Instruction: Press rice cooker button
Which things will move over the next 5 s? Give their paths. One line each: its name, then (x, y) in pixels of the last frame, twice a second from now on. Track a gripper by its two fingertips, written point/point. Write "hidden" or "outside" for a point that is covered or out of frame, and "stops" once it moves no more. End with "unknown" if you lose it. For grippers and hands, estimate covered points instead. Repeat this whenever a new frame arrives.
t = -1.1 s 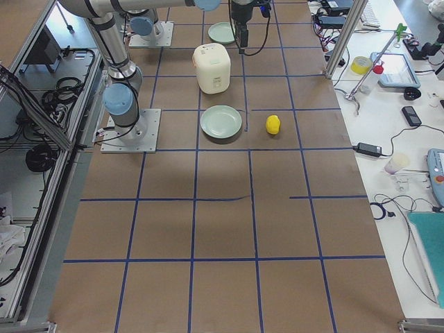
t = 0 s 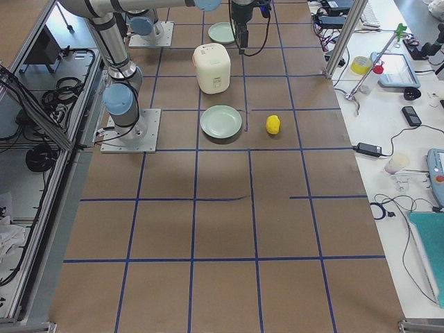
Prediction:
cream rice cooker with hinged lid: (212, 68) (212, 68) (212, 68) (212, 68) (212, 68) (212, 68) (212, 68) (212, 68) (212, 68) (212, 63) (211, 57)
black robot gripper: (241, 54)/(241, 53) (241, 54)/(241, 53) (239, 55)/(239, 53) (231, 53)/(231, 52) (222, 51)/(222, 50) (216, 55)/(216, 54) (213, 60)/(213, 58) (213, 61)/(213, 59) (212, 62)/(212, 60) (223, 49)/(223, 48) (234, 37)/(234, 36)

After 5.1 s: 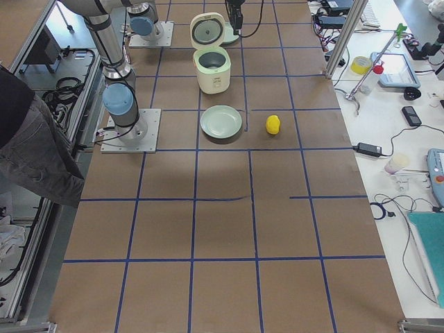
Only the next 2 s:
black robot gripper: (236, 35)/(236, 33) (240, 43)/(240, 42) (244, 51)/(244, 50) stops

